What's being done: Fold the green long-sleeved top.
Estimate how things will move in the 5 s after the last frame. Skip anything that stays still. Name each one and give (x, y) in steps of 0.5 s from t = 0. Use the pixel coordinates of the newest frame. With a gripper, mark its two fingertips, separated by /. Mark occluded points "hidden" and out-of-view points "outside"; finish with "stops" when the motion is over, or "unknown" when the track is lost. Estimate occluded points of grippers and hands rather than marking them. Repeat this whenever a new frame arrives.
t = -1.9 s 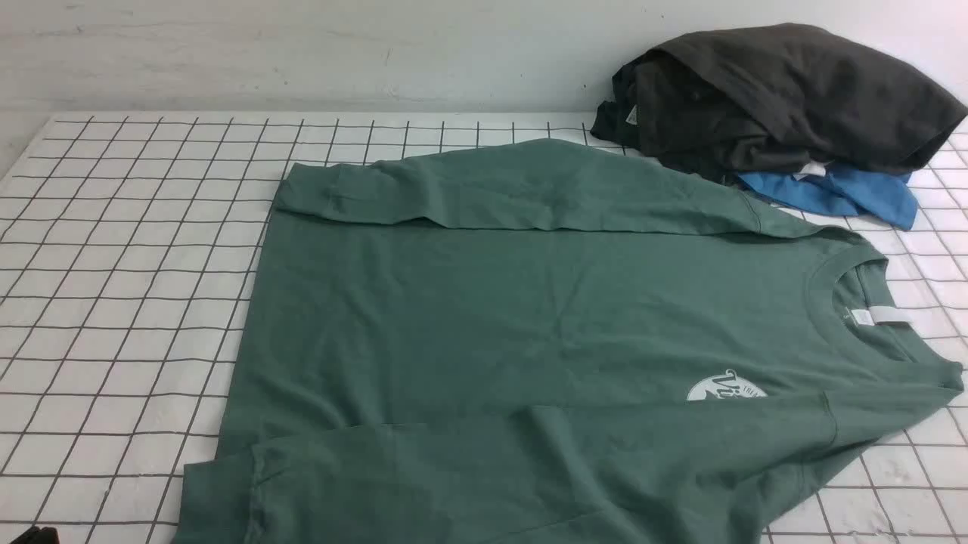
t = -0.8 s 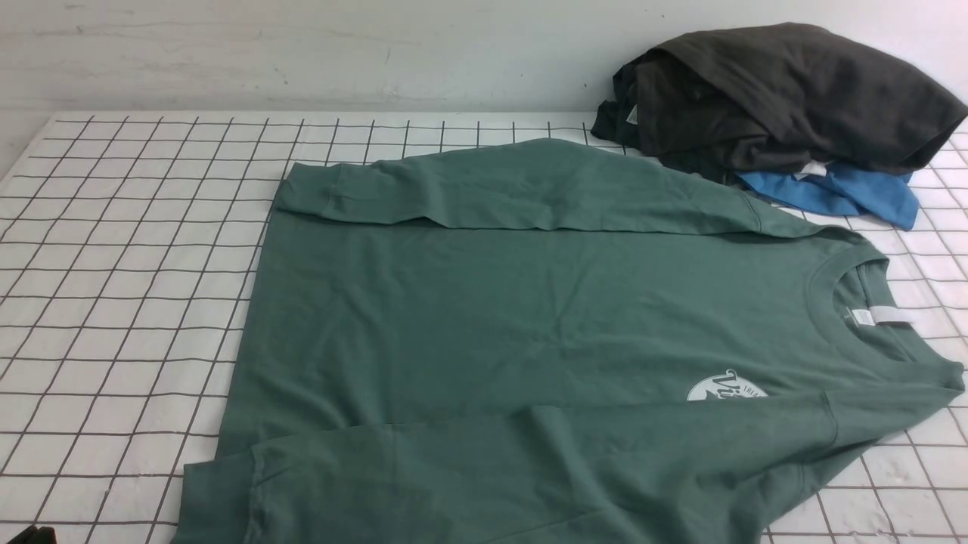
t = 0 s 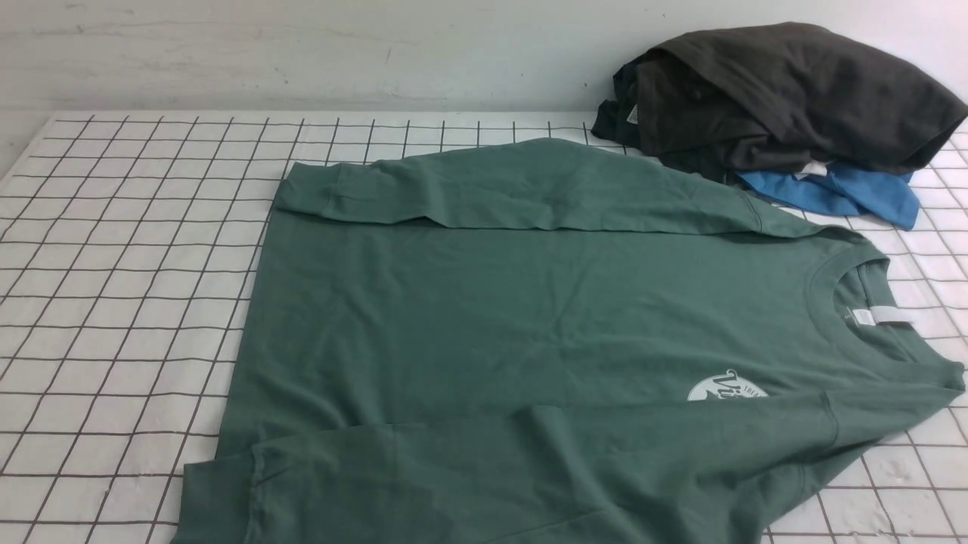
robot's left gripper: outside (95, 338)/(97, 338) (171, 470)/(233, 469) (212, 462)/(217, 462) (226, 226)/(231, 226) (264, 181)/(300, 184) (285, 192)/(309, 193) (277, 107)/(278, 107) (227, 309)/(237, 311) (234, 409)/(267, 447) outside
robot's right gripper: outside outside (871, 423)/(871, 423) (864, 425)/(864, 425) (864, 423)/(864, 423) (860, 404)/(860, 404) (856, 403)/(856, 403) (861, 403)/(861, 403) (861, 381)/(861, 381) (808, 419)/(808, 419) (781, 432)/(781, 432)

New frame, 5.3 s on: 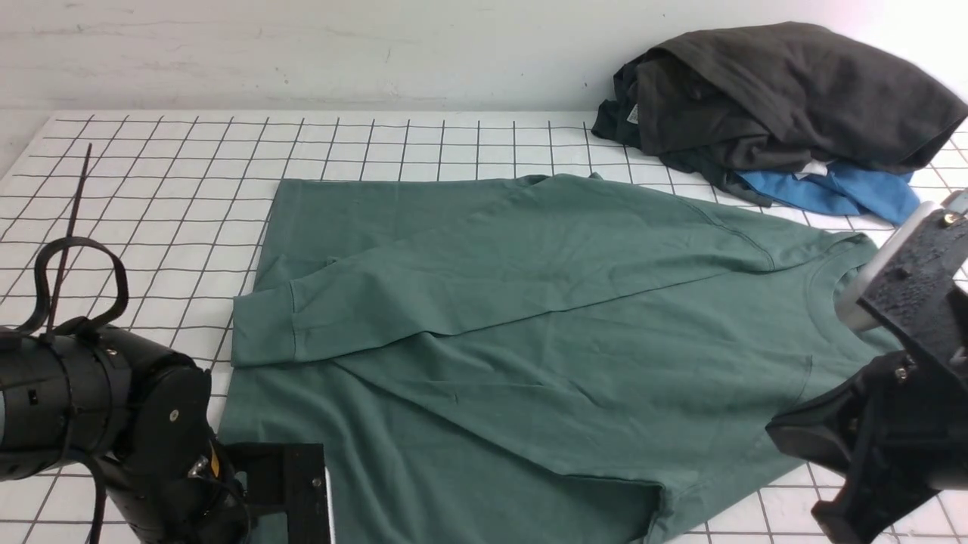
green long-sleeved top: (540, 360) (543, 355) (544, 354) (548, 345) (550, 320) (549, 288) (548, 257) (548, 250) stops
robot's left gripper: outside (200, 542)/(201, 542) (182, 493)/(183, 494) (180, 488)/(181, 489) (193, 225)/(195, 226) (265, 146)/(292, 156) (341, 163)/(357, 168) (360, 160)/(360, 160) (283, 57)/(284, 57) (151, 347)/(151, 347) (140, 376)/(140, 376)
robot's right gripper: (781, 433)/(781, 433) (814, 392)/(815, 391) (843, 467)/(847, 417) (854, 436)/(856, 421) (849, 268)/(850, 267) (756, 184)/(770, 177) (606, 212)/(608, 211) (589, 146)/(589, 146) (820, 127)/(824, 127) (842, 261)/(897, 265) (828, 275)/(873, 281)

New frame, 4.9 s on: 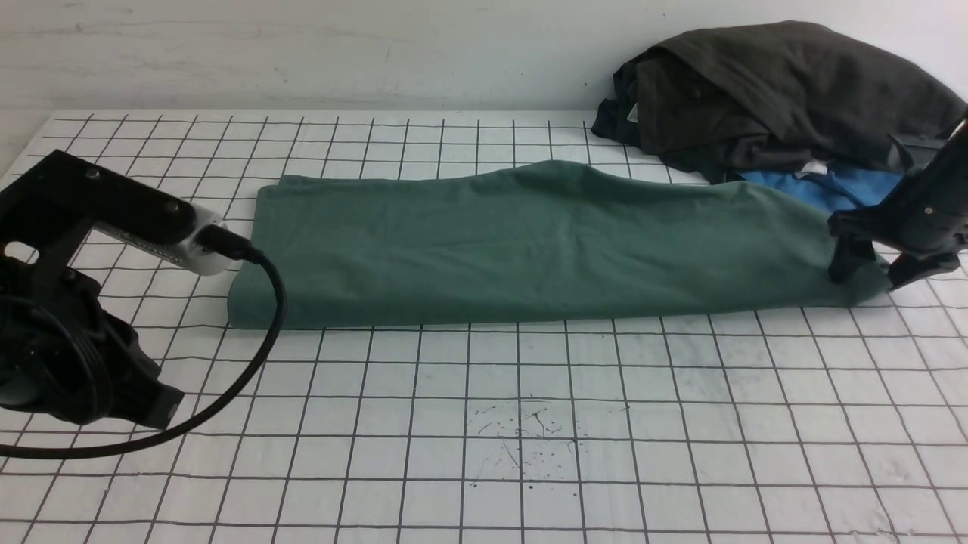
green long-sleeved top: (548, 249) (569, 244) (532, 245) (460, 252) stops
robot's left gripper: (143, 377)/(143, 377) (72, 427)/(72, 427) (30, 436)/(30, 436) (47, 435)/(48, 435) (58, 415)/(58, 415) outside outside outside stops
robot's right gripper: (832, 278)/(881, 283) (877, 247)/(881, 247) (633, 118)/(637, 117) (368, 222)/(386, 216) (376, 211)/(392, 205) (417, 95)/(417, 95) (639, 109)/(639, 109) (734, 489)/(734, 489) (849, 532)/(849, 532) outside outside

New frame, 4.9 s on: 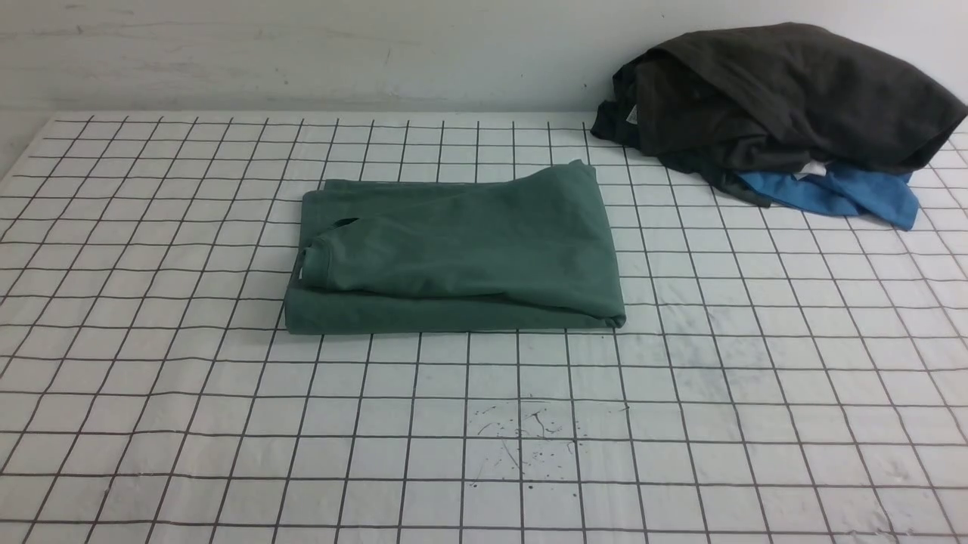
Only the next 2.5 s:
robot's left gripper: outside (34, 533)/(34, 533) outside outside outside outside

